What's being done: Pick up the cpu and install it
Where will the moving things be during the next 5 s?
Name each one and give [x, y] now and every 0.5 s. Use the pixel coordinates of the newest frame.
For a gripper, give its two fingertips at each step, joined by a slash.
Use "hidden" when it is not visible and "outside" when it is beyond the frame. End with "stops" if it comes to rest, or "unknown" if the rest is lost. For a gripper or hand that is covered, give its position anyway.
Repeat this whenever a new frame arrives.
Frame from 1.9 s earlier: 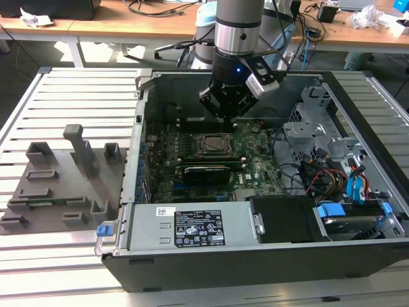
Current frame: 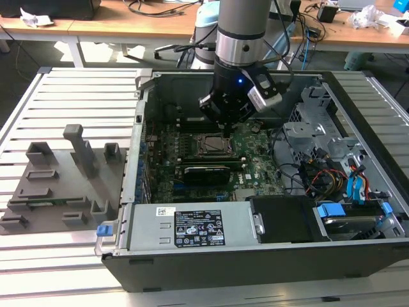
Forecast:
gripper: [226, 136]/[225, 136] [226, 138]/[225, 138] [226, 139]/[225, 139] [225, 142]/[225, 142] [224, 147]/[224, 147] [220, 148]/[220, 148] [217, 150]/[217, 150] [214, 153]/[214, 153] [210, 154]/[210, 154] [206, 156]/[206, 156] [202, 157]/[202, 157]

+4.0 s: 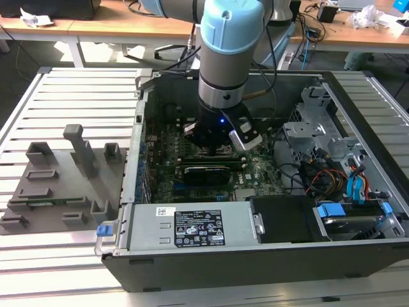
gripper: [210, 154]/[210, 154] [206, 156]/[206, 156] [202, 157]/[202, 157] [197, 157]/[197, 158] [195, 157]/[195, 158] [195, 157]/[195, 157] [195, 157]/[194, 157] [194, 156]/[194, 156] [195, 155]/[194, 155] [197, 153]/[197, 153] [203, 151]/[203, 151]

